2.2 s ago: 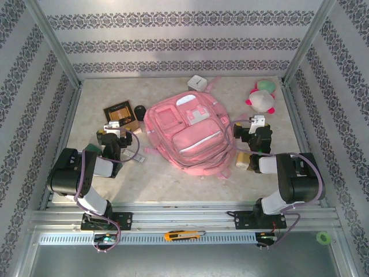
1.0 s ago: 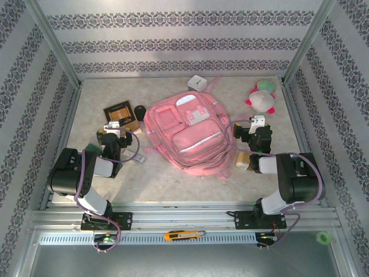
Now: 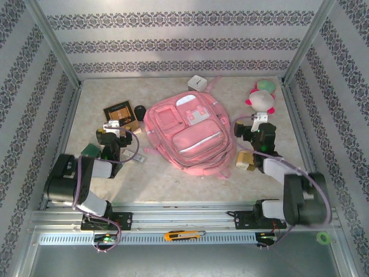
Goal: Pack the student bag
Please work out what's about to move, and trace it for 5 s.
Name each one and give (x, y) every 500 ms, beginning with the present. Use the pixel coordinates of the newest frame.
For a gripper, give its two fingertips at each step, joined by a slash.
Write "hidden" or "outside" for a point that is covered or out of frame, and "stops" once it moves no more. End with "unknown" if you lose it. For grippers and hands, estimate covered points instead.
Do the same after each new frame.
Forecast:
pink backpack: (190, 133) (190, 134) (191, 135) (190, 137) (183, 144) stops
robot's left gripper: (105, 129)/(126, 128) (114, 111)/(134, 106) (146, 139)/(157, 134) (154, 136)/(162, 133) (148, 145)/(155, 141) (143, 120)/(153, 120) (181, 148)/(183, 165) (186, 150)/(185, 167) (186, 152)/(186, 152) (184, 148)/(184, 148) (183, 143)/(185, 150)
robot's right gripper: (239, 122)/(259, 123) (231, 128)/(248, 136) (220, 134)/(236, 141) (211, 152)/(221, 156) (198, 163)/(209, 166) (214, 145)/(227, 151) (224, 147)/(235, 152) (220, 150)/(231, 156) (217, 153)/(225, 162) (212, 150)/(215, 155) (208, 152)/(208, 152)

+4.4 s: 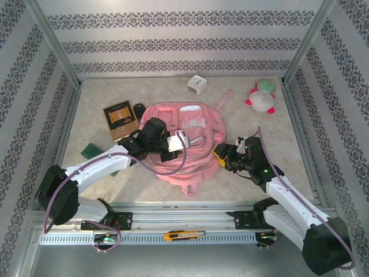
pink backpack: (184, 143) (182, 142) (180, 141) (179, 140) (178, 138) (176, 136) (177, 135) (177, 132) (178, 130) stops
robot's left gripper: (184, 148)/(184, 148) (183, 146)/(184, 148) (189, 137)/(194, 157) (190, 148)/(191, 152) (177, 137)/(177, 137) (174, 136)/(174, 136) (173, 135)/(173, 135) (171, 130)/(171, 131) (174, 126)/(174, 126) (176, 125)/(176, 126) (177, 130)/(178, 131)
robot's right gripper: (213, 150)/(216, 157) (209, 151)/(209, 151) (206, 149)/(206, 149) (207, 148)/(207, 148) (217, 137)/(226, 136) (217, 142)/(224, 134) (210, 130)/(212, 125) (214, 127)/(214, 127) (212, 136)/(212, 136) (207, 145)/(207, 145) (200, 150)/(200, 150)

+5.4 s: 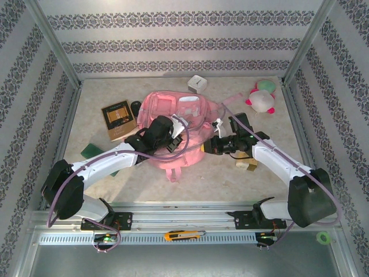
robot's left gripper: (178, 133)/(178, 133) (181, 130)/(181, 130) (186, 131)/(186, 131) (188, 132)/(188, 132) (188, 132)/(188, 132) stops
robot's right gripper: (201, 149)/(202, 149) (197, 148)/(197, 148) (199, 151)/(199, 151) (207, 148)/(209, 150) (205, 150)/(207, 151) (206, 152)/(206, 152) (207, 152)/(213, 154) (205, 152)/(212, 150) (204, 149)/(207, 149) (202, 150)/(203, 150) (187, 158)/(188, 158)

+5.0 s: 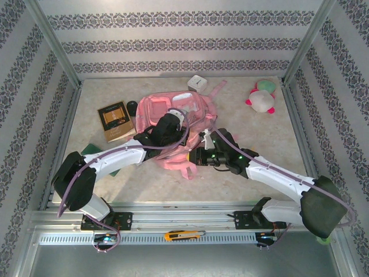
pink backpack: (175, 129) (177, 131) (183, 135) (182, 133) (180, 131) stops
robot's left gripper: (187, 129)/(187, 129) (189, 132)/(189, 132) (194, 134)/(194, 134) (174, 125)/(180, 129) (172, 153)/(179, 155) (176, 155)/(183, 157) (172, 154)/(179, 156) (178, 153)/(185, 155) (181, 151)/(181, 151) (180, 155)/(180, 155) (177, 155)/(177, 155)
robot's right gripper: (188, 157)/(188, 158) (199, 143)/(209, 147) (197, 136)/(200, 140) (191, 132)/(192, 133) (189, 133)/(189, 133) (188, 133)/(188, 134) (186, 132)/(187, 133) (185, 132)/(185, 132) (184, 131)/(184, 132) (183, 135)/(183, 135) (181, 137)/(182, 137)

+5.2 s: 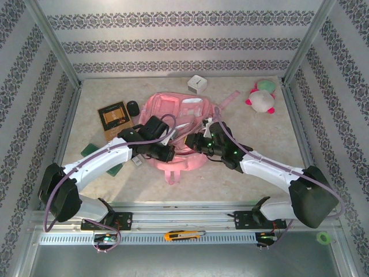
pink backpack: (178, 131) (179, 133) (182, 134) (183, 135) (184, 135) (186, 135) (188, 133) (188, 132) stops
robot's left gripper: (172, 156)/(172, 156) (162, 157)/(162, 157) (163, 163)/(166, 165) (168, 159)/(168, 159) (164, 157)/(171, 158) (160, 138)/(172, 150) (176, 143)/(176, 143) (181, 138)/(181, 138) (176, 138)/(180, 140) (165, 155)/(172, 155) (171, 151)/(177, 150)
robot's right gripper: (184, 140)/(185, 141) (189, 139)/(189, 139) (187, 140)/(188, 141) (190, 140)/(190, 140) (193, 140)/(194, 141) (192, 129)/(192, 130) (193, 127)/(193, 128) (186, 135)/(192, 141) (185, 134)/(186, 135) (187, 131)/(187, 131) (182, 131)/(182, 131)

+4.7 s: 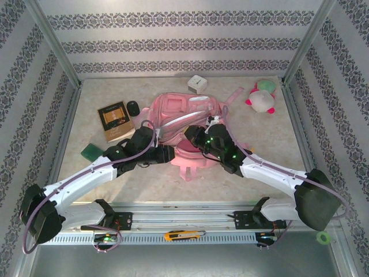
robot's left gripper: (168, 155)/(174, 154) (171, 151)/(178, 150) (174, 151)/(176, 151) (175, 151)/(175, 151) (172, 154)/(172, 154) (172, 156)/(173, 155) (171, 158)/(177, 157) (172, 158)/(177, 158) (174, 156)/(176, 155) (172, 156)/(172, 156) (176, 161)/(176, 161)
robot's right gripper: (185, 130)/(185, 131) (181, 132)/(181, 132) (181, 132)/(181, 132) (181, 133)/(181, 133) (182, 137)/(183, 137) (184, 139)/(184, 139) (183, 137)/(183, 137) (181, 136)/(181, 137) (180, 138)/(181, 138) (183, 140)/(183, 141) (181, 144)/(182, 144)

